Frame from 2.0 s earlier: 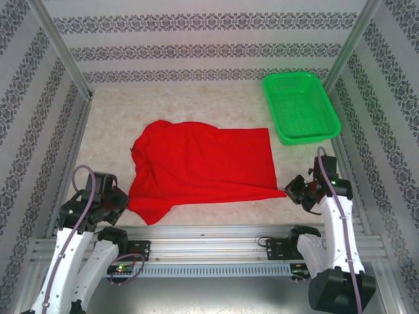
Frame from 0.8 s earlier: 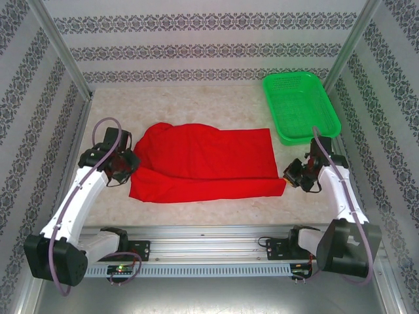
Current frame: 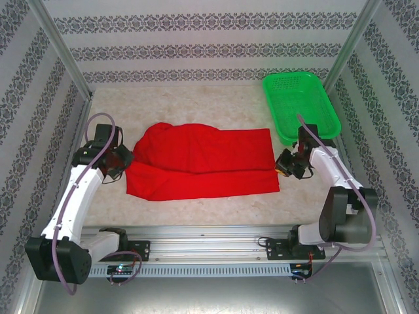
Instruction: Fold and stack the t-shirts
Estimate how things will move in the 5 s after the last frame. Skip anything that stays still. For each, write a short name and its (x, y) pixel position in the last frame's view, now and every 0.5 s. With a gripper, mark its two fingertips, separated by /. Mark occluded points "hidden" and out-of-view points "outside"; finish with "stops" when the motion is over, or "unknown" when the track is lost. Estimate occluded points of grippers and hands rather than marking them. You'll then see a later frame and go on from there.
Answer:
robot's left gripper: (126, 162)/(126, 162) (131, 160)/(132, 160) (135, 157)/(136, 157) (139, 151)/(140, 151) (121, 155)/(134, 141) (125, 194)/(132, 183) (131, 197)/(132, 195) (128, 197)/(129, 195) (129, 200)/(132, 191) (129, 200)/(132, 192) (129, 191)/(132, 184)
robot's right gripper: (277, 170)/(278, 171) (275, 168)/(276, 168) (274, 165)/(275, 165) (274, 160)/(276, 162) (264, 144)/(277, 152) (244, 146)/(260, 152) (243, 144)/(258, 150) (239, 142)/(256, 149) (238, 142)/(254, 148) stops

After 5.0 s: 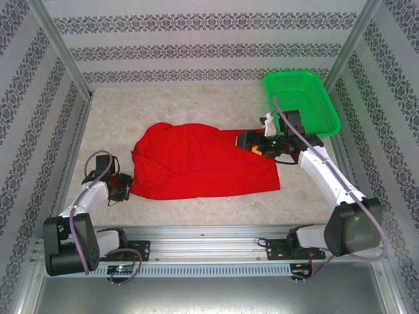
robot's left gripper: (129, 192)/(132, 184) (129, 187)/(131, 179) (129, 188)/(129, 188) (127, 211)/(128, 205) (131, 183)/(140, 171) (142, 209)/(149, 196) (146, 198)/(150, 187) (151, 194)/(151, 194) (159, 165)/(159, 165) (166, 159)/(166, 159) (151, 171)/(165, 155)
robot's right gripper: (236, 144)/(252, 150) (236, 144)/(252, 151) (237, 144)/(252, 151) (236, 142)/(251, 149) (238, 141)/(253, 149) (238, 141)/(253, 148) (239, 143)/(254, 150) (239, 143)/(254, 150) (240, 142)/(256, 150) (241, 143)/(257, 151) (244, 148)/(261, 156)

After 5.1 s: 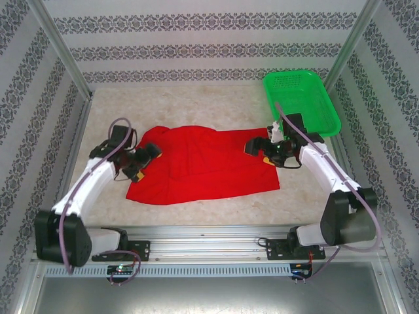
robot's left gripper: (145, 173)/(159, 156) (133, 204)/(143, 190) (130, 209)/(130, 209) (126, 208)/(130, 197) (129, 204)/(132, 196) (126, 203)/(127, 200) (117, 189)/(122, 176) (125, 176)/(132, 166) (130, 176)/(132, 174) (120, 186)/(121, 184) (119, 188)/(122, 182)
robot's right gripper: (246, 152)/(263, 160) (249, 161)/(267, 170) (248, 156)/(267, 165) (246, 149)/(264, 158) (239, 146)/(257, 155) (234, 144)/(252, 153) stops

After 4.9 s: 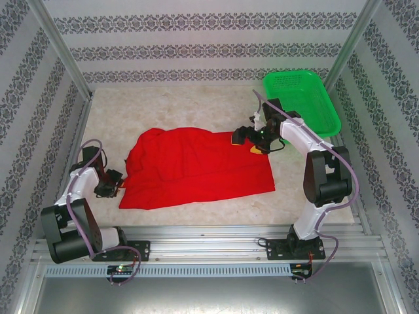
robot's left gripper: (119, 190)/(121, 186) (114, 174)/(121, 162) (125, 166)/(132, 159) (126, 163)/(132, 158) (125, 149)/(128, 148) (125, 140)/(133, 136) (143, 123)/(154, 117) (153, 130)/(161, 126) (156, 126)/(156, 126) (161, 145)/(162, 145) (163, 171)/(177, 167)
robot's right gripper: (233, 144)/(250, 151) (234, 143)/(251, 150) (234, 138)/(251, 145) (234, 138)/(251, 145) (234, 138)/(251, 145) (240, 136)/(258, 144) (243, 114)/(260, 122) (242, 118)/(259, 126) (243, 122)/(260, 130) (245, 123)/(263, 131) (246, 128)/(263, 136)

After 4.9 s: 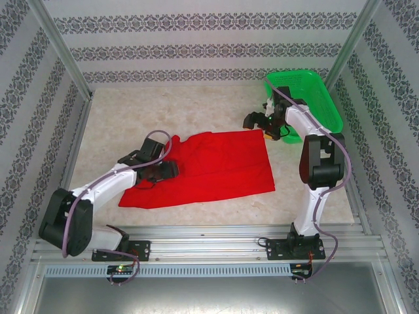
robot's left gripper: (165, 175)/(176, 172) (148, 142)/(161, 133) (164, 144)/(174, 140) (178, 161)/(187, 160) (196, 179)/(206, 178) (180, 146)/(192, 143) (172, 150)/(183, 146) (169, 151)/(179, 147) (169, 148)/(179, 145) (176, 146)/(176, 146) (163, 118)/(164, 118)
robot's right gripper: (246, 128)/(263, 136) (246, 126)/(263, 134) (245, 131)/(263, 139) (245, 132)/(263, 140) (245, 133)/(263, 141) (246, 132)/(263, 140) (246, 132)/(263, 140) (246, 133)/(263, 141) (246, 133)/(264, 142) (247, 133)/(264, 141) (253, 122)/(271, 131)

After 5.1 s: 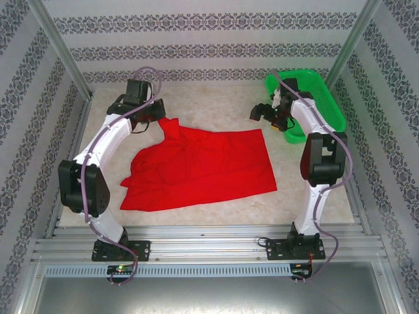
robot's left gripper: (162, 112)/(162, 112) (154, 108)/(155, 108) (186, 127)/(186, 127) (201, 131)/(201, 131) (202, 115)/(207, 116) (198, 124)/(211, 127) (202, 160)/(213, 163) (203, 155)/(212, 158) (205, 155)/(208, 156) (207, 151)/(207, 151) (189, 118)/(189, 118)
robot's right gripper: (254, 119)/(271, 127) (253, 119)/(270, 123) (252, 129)/(270, 133) (249, 131)/(267, 137) (247, 133)/(264, 138) (248, 133)/(266, 139) (251, 133)/(268, 140) (252, 135)/(269, 141) (251, 134)/(268, 141) (251, 134)/(269, 141) (247, 125)/(264, 130)

